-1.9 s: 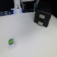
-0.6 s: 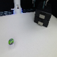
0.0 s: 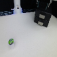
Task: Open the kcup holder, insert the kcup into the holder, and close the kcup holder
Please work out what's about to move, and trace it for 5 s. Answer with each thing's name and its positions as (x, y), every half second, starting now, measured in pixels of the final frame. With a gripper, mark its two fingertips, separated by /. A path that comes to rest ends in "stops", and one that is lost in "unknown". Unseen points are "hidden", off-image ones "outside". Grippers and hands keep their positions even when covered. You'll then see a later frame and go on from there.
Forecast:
black k-cup holder drawer with silver handle: (43, 15) (43, 15) (43, 15) (43, 15) (43, 15) (42, 16) (42, 18) (42, 19) (41, 21) stops
robot gripper: (38, 7)/(46, 10) (39, 10)/(46, 13) (40, 14)/(46, 16) (39, 16)/(45, 18) (39, 17)/(45, 19) (38, 19)/(44, 21) (37, 22)/(44, 24) (37, 24)/(43, 27) (35, 27)/(43, 31) (35, 28)/(43, 32) (34, 28)/(43, 35)

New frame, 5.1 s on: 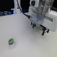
robot gripper: (33, 28)/(43, 35) (28, 30)/(36, 40) (22, 32)/(26, 44) (14, 34)/(14, 47) (11, 37)/(10, 51) (11, 38)/(10, 51) (12, 38)/(11, 50) (12, 37)/(11, 49) (12, 39)/(11, 50) (11, 40)/(10, 51) (12, 41)/(11, 49)

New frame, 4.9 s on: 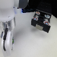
white k-cup with green lid: (11, 43) (12, 43) (16, 33) (23, 22) (32, 14) (37, 11) (42, 10) (45, 11) (45, 11) (44, 13) (43, 15)
robot gripper: (12, 42)/(11, 50) (12, 41)/(11, 47) (16, 31)/(16, 37) (22, 20)/(25, 25) (30, 13)/(34, 16) (35, 9)/(41, 12) (40, 10)/(45, 12) (42, 10)/(47, 12) (42, 11)/(47, 13) (41, 13)/(46, 15) (41, 14)/(46, 16)

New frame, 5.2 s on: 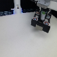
white k-cup with green lid: (43, 15) (43, 14) (43, 14) (42, 15) (42, 18) (41, 19) (41, 19) (41, 19) (41, 19) (41, 19) hidden
robot gripper: (41, 15)/(46, 17) (41, 13)/(46, 15) (41, 14)/(46, 16) (40, 15)/(45, 17) (40, 17)/(45, 19) (39, 17)/(46, 19) (40, 15)/(49, 17) (38, 18)/(48, 21) (37, 22)/(47, 25) (35, 25)/(45, 29) (35, 28)/(44, 30)

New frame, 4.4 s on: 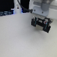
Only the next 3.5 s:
black k-cup holder drawer with silver handle: (41, 21) (41, 21) (41, 21) (42, 19) (42, 17) (43, 16) (43, 15) (43, 15)
robot gripper: (35, 24)/(46, 29) (35, 27)/(44, 30) (35, 29)/(44, 30) (38, 27)/(46, 28) (41, 24)/(48, 24) (43, 21)/(50, 20) (43, 18)/(50, 17) (45, 15)/(51, 14)

